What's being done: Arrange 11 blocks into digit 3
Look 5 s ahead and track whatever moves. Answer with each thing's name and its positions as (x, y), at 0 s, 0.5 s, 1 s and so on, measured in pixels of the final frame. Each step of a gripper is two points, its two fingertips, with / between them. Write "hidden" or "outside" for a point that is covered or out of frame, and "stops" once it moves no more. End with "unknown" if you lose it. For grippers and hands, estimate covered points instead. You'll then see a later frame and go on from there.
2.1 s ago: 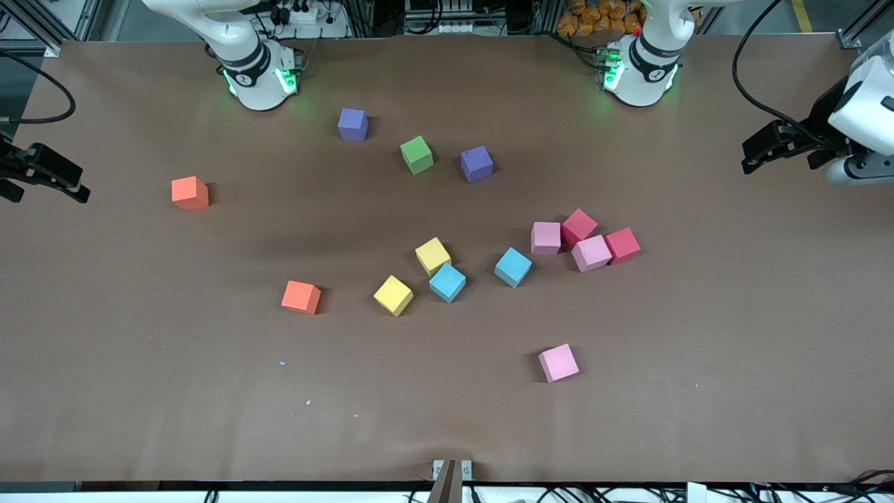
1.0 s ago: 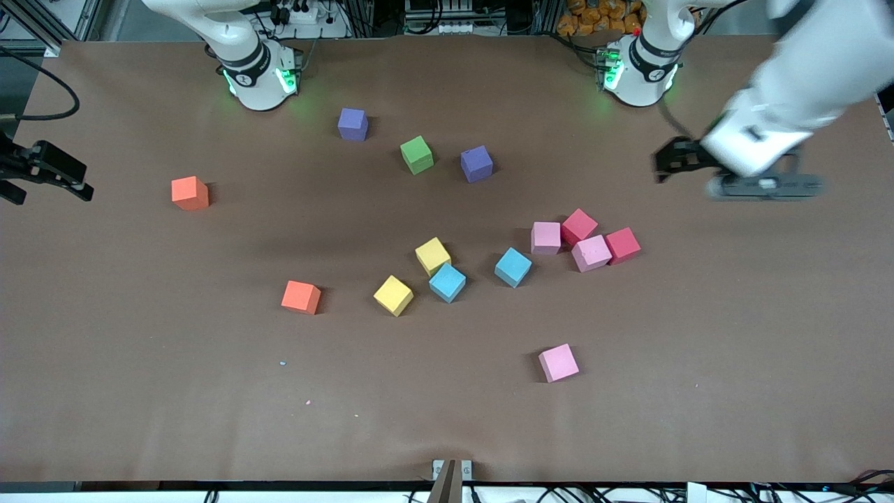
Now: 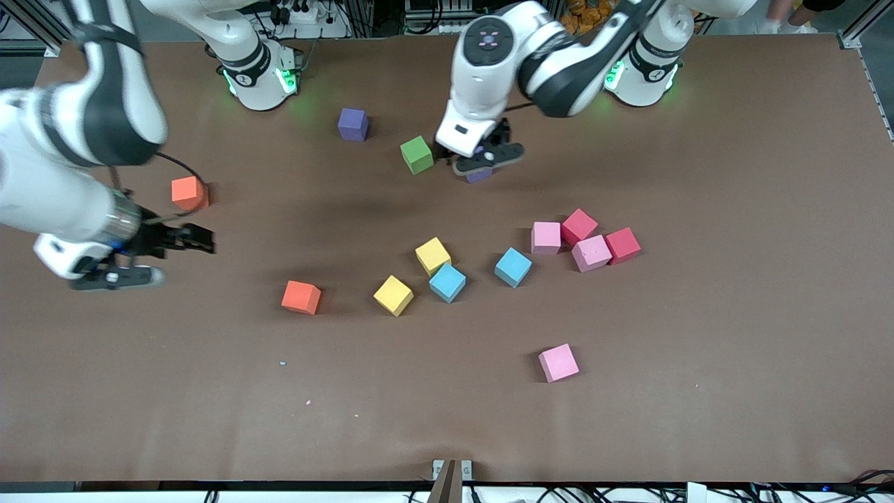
orange block: (300, 298) (300, 298) (300, 298) (300, 298) (301, 298) (302, 299) (304, 298) (307, 294) (304, 281) (290, 270) (290, 250)
robot's left gripper: (450, 162)/(489, 152) (424, 159)/(458, 144) (453, 165)/(485, 149) (458, 166)/(489, 151) (462, 166)/(492, 153) (462, 167)/(492, 154) (468, 166)/(488, 158) (470, 168)/(487, 159) (468, 170)/(486, 161) (458, 163)/(477, 159) (449, 158)/(469, 157)
robot's right gripper: (164, 253)/(210, 248) (249, 267)/(290, 264) (273, 284)/(311, 285) (278, 290)/(314, 296) (287, 290)/(321, 300) (294, 292)/(317, 299) (295, 292)/(316, 299) (296, 285)/(318, 291) (296, 272)/(318, 278) (285, 261)/(306, 273) (266, 234)/(284, 248)

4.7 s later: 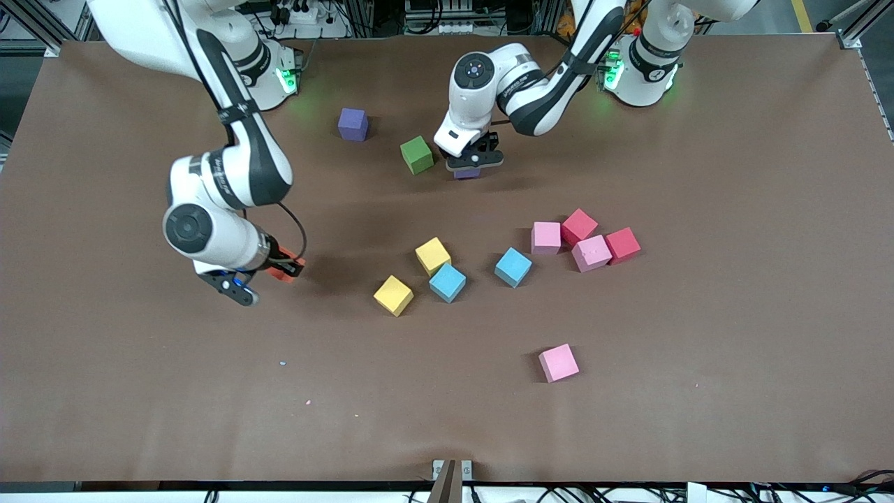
orange block: (285, 265) (293, 241) (300, 216) (322, 199) (348, 195) (353, 196) (354, 196) (354, 196) (357, 195) (373, 186) (389, 178)
purple block: (467, 163) (461, 167) (454, 171) (451, 177) stops
robot's left gripper: (456, 161)/(475, 158) (449, 162)/(469, 161) (443, 169)/(463, 169) (440, 173)/(459, 172) (436, 180)/(456, 178) (435, 177)/(454, 176) (435, 178)/(454, 177) (429, 178)/(459, 176) (428, 175)/(463, 173) (454, 193)/(492, 185) (486, 218)/(526, 207)
robot's right gripper: (274, 254)/(294, 266) (266, 221)/(282, 236) (274, 197)/(283, 216) (322, 188)/(326, 208) (350, 186)/(352, 206) (355, 187)/(355, 207) (354, 187)/(355, 207) (354, 187)/(355, 207) (357, 186)/(356, 206) (374, 178)/(374, 198) (392, 169)/(391, 188)

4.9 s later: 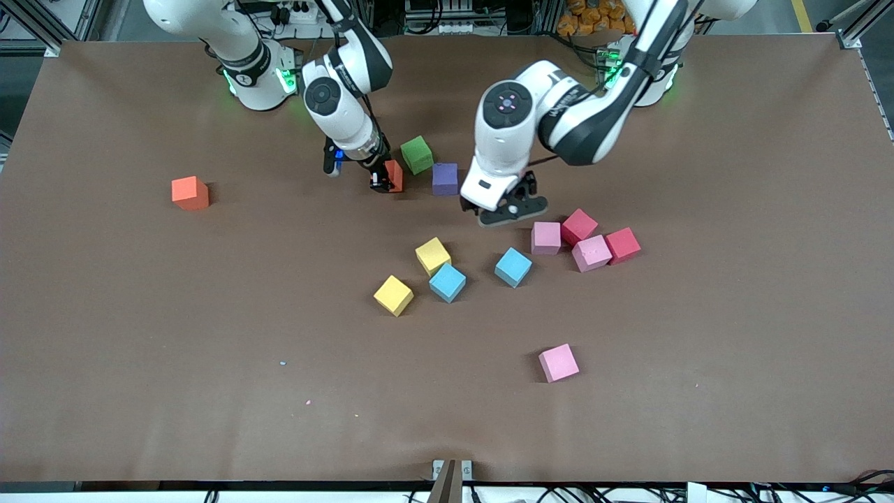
orange block: (388, 176) (390, 183) (383, 195) (364, 206) (353, 204) (351, 199) (347, 194) (344, 190) (360, 186) (382, 184) (392, 188)
robot's left gripper: (478, 213)/(517, 203) (509, 232)/(549, 222) (522, 232)/(563, 222) (534, 236)/(575, 226) (536, 234)/(578, 223) (549, 238)/(591, 228) (553, 236)/(596, 226) (550, 234)/(594, 225) (529, 233)/(572, 226) (535, 249)/(574, 232) (536, 253)/(574, 235)
robot's right gripper: (391, 168)/(390, 187) (392, 174)/(391, 194) (386, 185)/(388, 204) (363, 200)/(370, 218) (346, 193)/(359, 209) (346, 188)/(361, 203) (348, 185)/(364, 199) (337, 183)/(358, 190) (345, 184)/(368, 184) (372, 173)/(395, 177) (391, 180)/(407, 195)

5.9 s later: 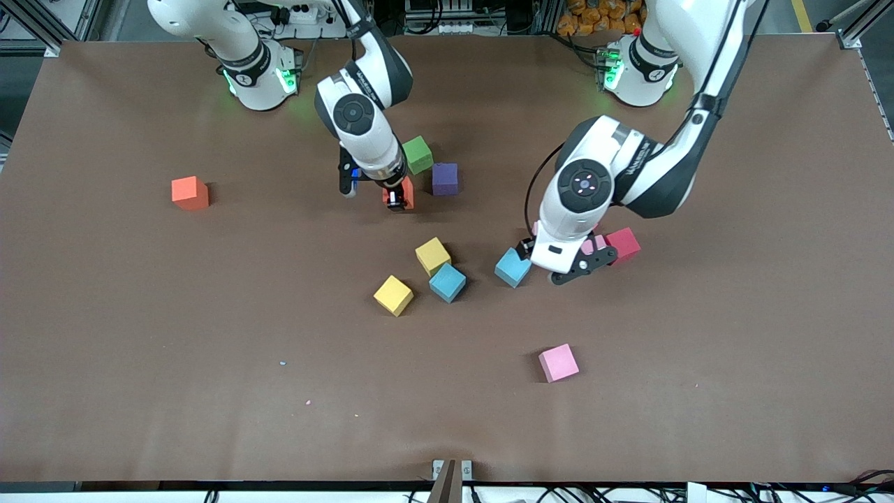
orange block: (398, 193) (406, 188) (412, 185) (414, 184) (416, 183) stops
robot's left gripper: (531, 254)/(568, 236) (517, 262)/(550, 239) (525, 260)/(555, 236) (527, 251)/(564, 241) (525, 246)/(563, 247) (523, 244)/(560, 246) (528, 242)/(565, 245) (529, 239)/(566, 242) (530, 237)/(566, 240) (531, 236)/(565, 239) (533, 236)/(555, 237)
robot's right gripper: (401, 184)/(402, 205) (412, 179)/(412, 199) (416, 177)/(416, 197) (419, 175)/(419, 194) (419, 174)/(419, 194) (421, 172)/(422, 191) (422, 172)/(422, 190) (422, 172)/(422, 190) (422, 171)/(422, 190) (423, 162)/(424, 192) (425, 157)/(427, 188)

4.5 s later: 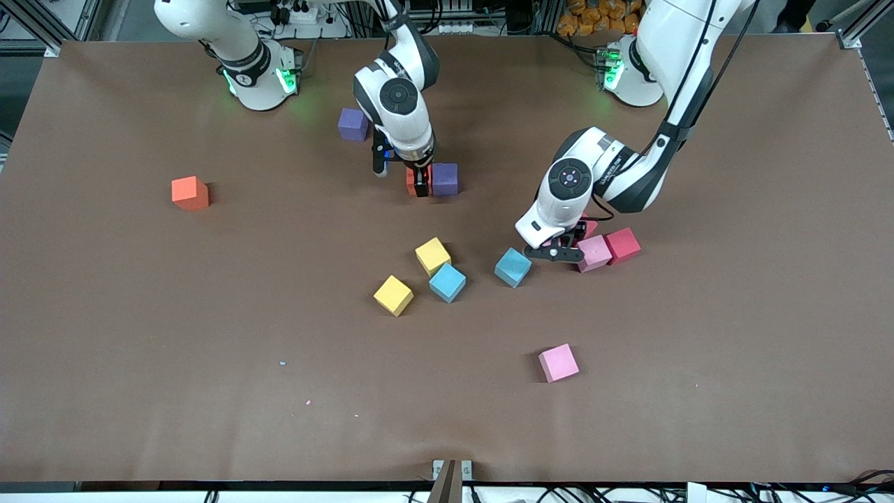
pink block: (546, 238) (545, 236) (546, 231) (539, 223) (521, 213) (514, 209) (515, 208) (513, 205) (509, 204) (504, 204) (491, 197)
robot's left gripper: (531, 236)/(565, 239) (533, 236)/(555, 237) (537, 232)/(560, 229) (524, 219)/(543, 207) (512, 215)/(522, 195) (509, 215)/(516, 195) (512, 215)/(518, 194) (511, 212)/(516, 191) (509, 210)/(513, 189) (503, 212)/(505, 191) (489, 205)/(487, 185)
robot's right gripper: (423, 162)/(424, 192) (425, 157)/(427, 188) (421, 156)/(422, 189) (399, 140)/(417, 170) (374, 127)/(404, 147) (388, 134)/(416, 152) (395, 136)/(419, 156) (400, 134)/(423, 154) (402, 136)/(425, 156) stops

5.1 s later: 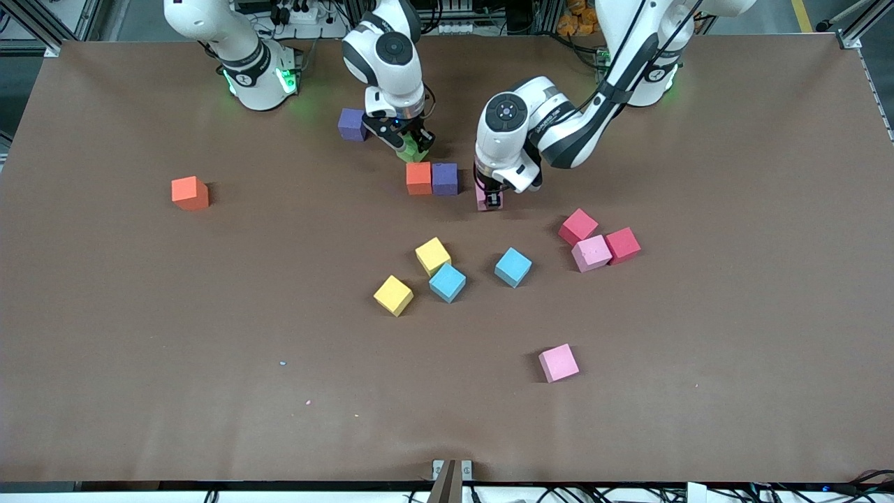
pink block: (489, 196) (483, 189) (477, 182) (472, 177) stops
green block: (412, 147) (405, 143) (398, 140) (390, 145) (378, 175) (382, 195) (393, 210) (403, 211) (416, 208) stops
robot's left gripper: (488, 203)/(486, 183) (485, 197)/(482, 177) (477, 191)/(475, 171) (471, 185)/(469, 166) (469, 185)/(468, 166) (468, 185)/(467, 166) (468, 192)/(469, 164) (470, 193)/(472, 163) (477, 195)/(478, 163) (503, 223)/(506, 189) (537, 259)/(545, 224)
robot's right gripper: (407, 139)/(421, 150) (403, 135)/(418, 145) (390, 127)/(407, 135) (379, 133)/(397, 140) (371, 165)/(392, 169) (360, 189)/(381, 189) (380, 203)/(401, 200) (390, 205)/(410, 202) (404, 203)/(423, 200) (407, 200)/(426, 198) (410, 197)/(428, 195)

